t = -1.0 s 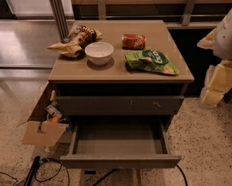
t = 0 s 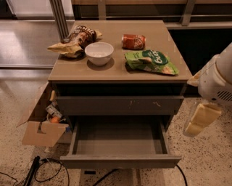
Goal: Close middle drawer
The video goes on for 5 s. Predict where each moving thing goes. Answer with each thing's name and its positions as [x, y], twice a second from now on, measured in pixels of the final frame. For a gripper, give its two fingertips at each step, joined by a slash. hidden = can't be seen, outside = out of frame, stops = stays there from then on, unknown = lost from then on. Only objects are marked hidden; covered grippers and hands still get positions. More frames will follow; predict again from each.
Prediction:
robot gripper: [187, 82]/[186, 134] [180, 113]/[179, 143] [178, 138]/[178, 142] [176, 138]/[177, 142] [171, 140]/[171, 144] [157, 148]/[157, 151] [149, 153]/[149, 155] [147, 154]/[146, 158] [145, 155]/[143, 161] [139, 165]/[139, 168] [137, 169]/[136, 171]

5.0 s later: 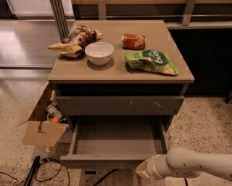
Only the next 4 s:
gray wooden drawer: [120, 142] [120, 142] [120, 142] [120, 137] [120, 131] [120, 127] [120, 126] [120, 124] [120, 121]
robot gripper: [137, 169]/[136, 171] [137, 169]/[136, 172] [137, 169]/[136, 172] [138, 159]/[133, 170] [139, 149]/[130, 169] [139, 141]/[128, 167] [138, 137]/[126, 161] [136, 132]/[124, 158] [131, 129]/[120, 156]

